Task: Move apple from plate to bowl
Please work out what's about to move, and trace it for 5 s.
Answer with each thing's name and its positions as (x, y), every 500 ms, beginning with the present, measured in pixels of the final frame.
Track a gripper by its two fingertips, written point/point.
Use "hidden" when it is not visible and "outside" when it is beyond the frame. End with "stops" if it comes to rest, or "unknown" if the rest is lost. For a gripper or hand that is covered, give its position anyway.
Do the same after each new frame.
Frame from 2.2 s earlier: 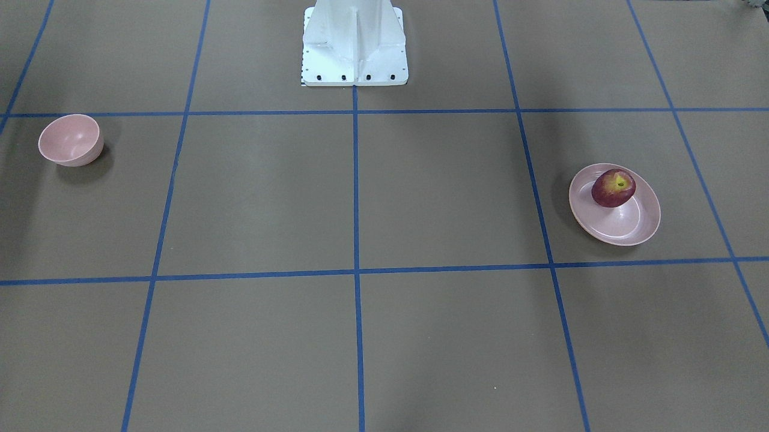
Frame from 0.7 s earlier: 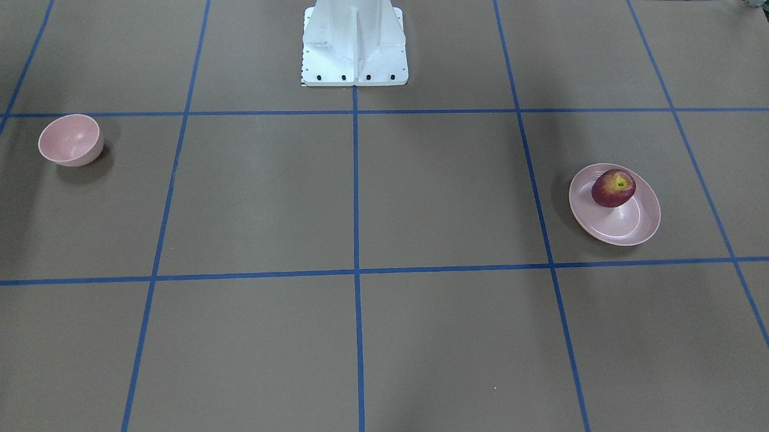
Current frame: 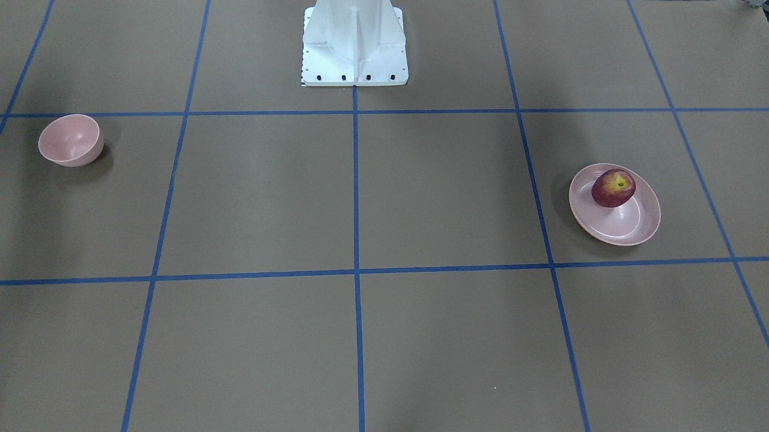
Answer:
small pink bowl: (71, 140) (71, 140) (71, 140) (71, 140) (71, 140) (73, 140) (78, 138) (82, 137) (86, 137) (117, 157) (155, 167)
robot's left gripper: outside outside outside outside outside outside outside outside outside/(768, 166) (742, 174)/(698, 177) (689, 177)/(647, 182)
robot's right gripper: outside (9, 183)/outside (44, 170)/(3, 185) (56, 157)/(17, 173) (59, 151)/(21, 168) (62, 149)/(26, 169) (72, 143)/(41, 163) (65, 151)/(61, 154) (69, 155)/(67, 156) (93, 167)/(92, 168) (136, 178)/(135, 179)

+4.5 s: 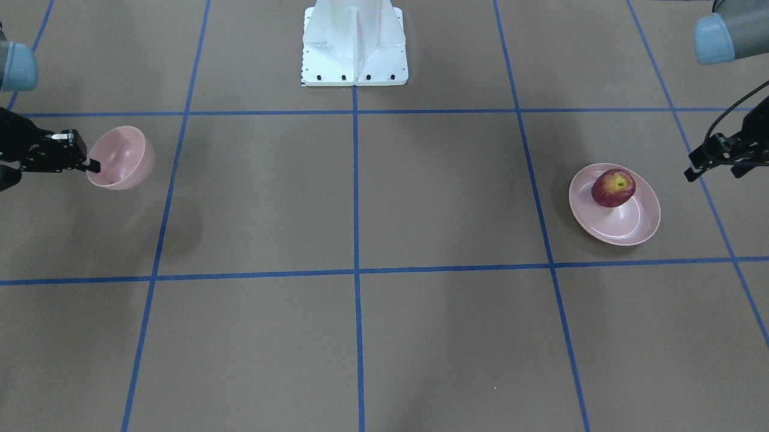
small pink bowl: (120, 158) (159, 168) (197, 177) (225, 178) (253, 180) (276, 180) (297, 179) (324, 188) (363, 214) (357, 226) (352, 236)
red apple: (613, 188) (613, 188) (613, 188) (613, 188) (613, 188) (611, 185) (608, 178) (600, 172) (588, 166) (585, 167) (567, 173)
robot's left gripper: (736, 175)/(692, 177) (685, 178)/(643, 182) (655, 180)/(614, 185) (641, 179)/(601, 183) (638, 182)/(598, 186) (632, 187)/(595, 190) (625, 184)/(592, 187) (616, 163)/(580, 167) (606, 162)/(569, 165) (603, 163)/(566, 166) (598, 169)/(561, 172)
robot's right gripper: (97, 169)/(95, 170) (139, 179)/(138, 179) (176, 184)/(174, 185) (211, 187)/(209, 188) (232, 188)/(230, 188) (249, 186)/(247, 187) (267, 184)/(265, 184) (303, 191)/(301, 191) (335, 216)/(334, 217) (330, 230)/(328, 231) (327, 241)/(321, 242)

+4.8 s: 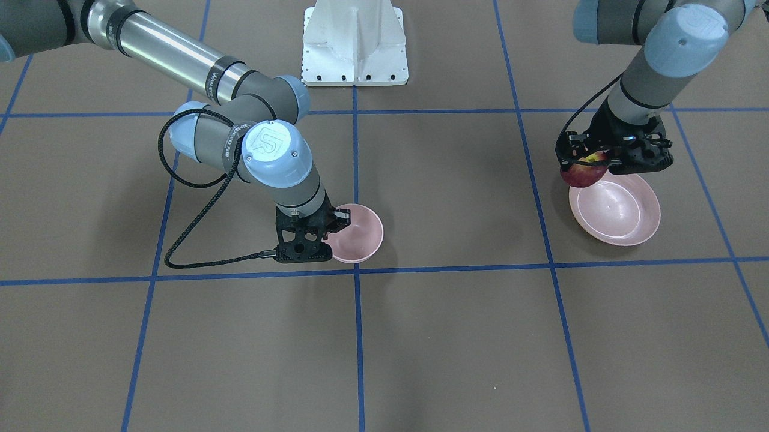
red apple: (583, 168) (539, 182) (493, 195) (429, 207) (365, 218) (354, 229) (350, 239) stops
robot's left gripper: (600, 166)/(563, 169) (586, 174)/(549, 179) (504, 190)/(467, 197) (425, 196)/(388, 206) (383, 206)/(345, 218) (369, 224)/(332, 235) (368, 232)/(333, 242) (368, 230)/(326, 242) (393, 225)/(348, 235) (516, 223)/(467, 224) (666, 223)/(614, 223)
robot's right gripper: (325, 239)/(324, 239) (335, 247)/(306, 248) (302, 263)/(253, 265) (198, 269)/(145, 274) (105, 271)/(47, 279) (59, 272)/outside (43, 265)/outside (38, 258)/outside (26, 242)/outside outside outside

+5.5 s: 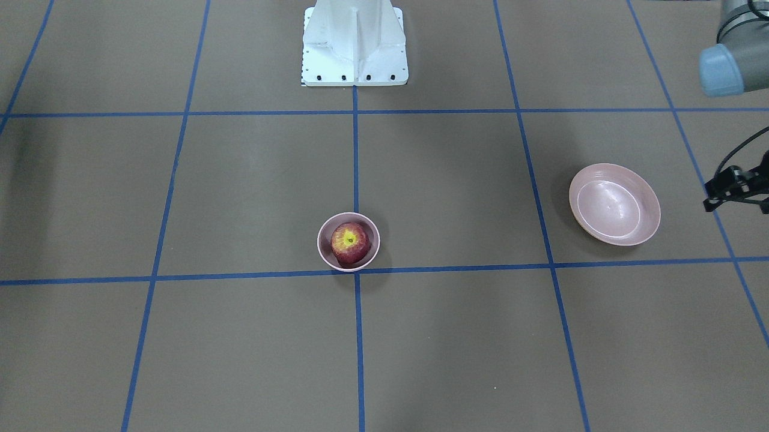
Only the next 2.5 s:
robot's left gripper: outside/(746, 197) outside outside stops

